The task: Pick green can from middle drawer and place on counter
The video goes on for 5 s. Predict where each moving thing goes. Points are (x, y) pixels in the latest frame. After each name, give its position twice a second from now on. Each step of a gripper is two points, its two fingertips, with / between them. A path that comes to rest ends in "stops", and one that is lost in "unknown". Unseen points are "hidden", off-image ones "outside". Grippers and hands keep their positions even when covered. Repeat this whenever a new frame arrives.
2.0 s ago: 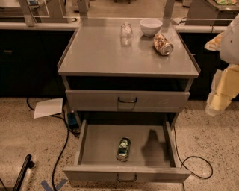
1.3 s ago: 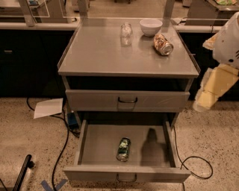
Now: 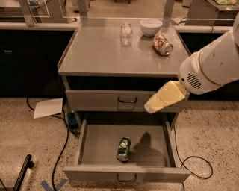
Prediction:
robot gripper: (148, 109)/(181, 72) (148, 114)/(185, 88) (148, 117)/(186, 103) (146, 120)/(183, 113) (142, 123)/(178, 120) (138, 125)/(174, 125) (133, 128)/(170, 129) (127, 129)/(163, 130) (124, 129)/(160, 131) (120, 130)/(155, 133) (117, 135)/(150, 137)

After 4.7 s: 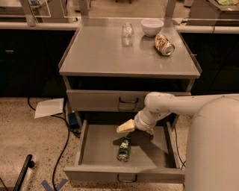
robot gripper: (118, 131)/(152, 134) (116, 137)/(149, 139) (115, 139)/(149, 141) (114, 140)/(147, 142) (109, 140)/(140, 143) (108, 140)/(138, 143) (111, 142)/(135, 145) (115, 143)/(132, 146) (115, 144)/(128, 146) stops

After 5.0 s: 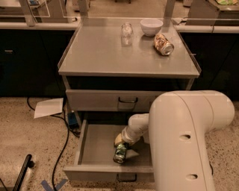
green can: (121, 152) (126, 153) (131, 152) (135, 150) (132, 148) (125, 144) (122, 134) (122, 128) (120, 125) (114, 119) (122, 105)
robot gripper: (116, 144)/(129, 146) (120, 144)/(133, 145) (123, 143)/(137, 142) (126, 140)/(141, 139) (123, 138)/(139, 136) (115, 135)/(131, 132) (110, 125)/(128, 122) (109, 117)/(128, 115) (107, 114)/(126, 113) (103, 107)/(122, 106) (111, 94)/(129, 91)

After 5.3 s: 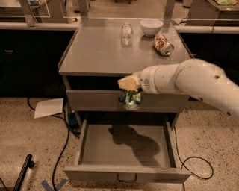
green can: (132, 95) (140, 80) (135, 74) (131, 52) (130, 43) (128, 41) (128, 41) (129, 42) (129, 43) stops
robot gripper: (120, 84)/(138, 80) (127, 69)/(145, 63) (122, 64)/(139, 57) (117, 43)/(134, 35) (116, 34)/(133, 27) (115, 32)/(132, 26) (115, 33)/(131, 26) (116, 33)/(132, 27) (117, 35)/(133, 29) (118, 37)/(133, 31) (118, 37)/(133, 31)

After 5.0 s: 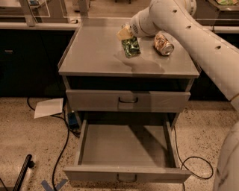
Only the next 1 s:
green can: (130, 45) (127, 47) (124, 50)
robot gripper: (118, 37)/(133, 31) (114, 41)/(136, 29) (111, 45)/(139, 27)

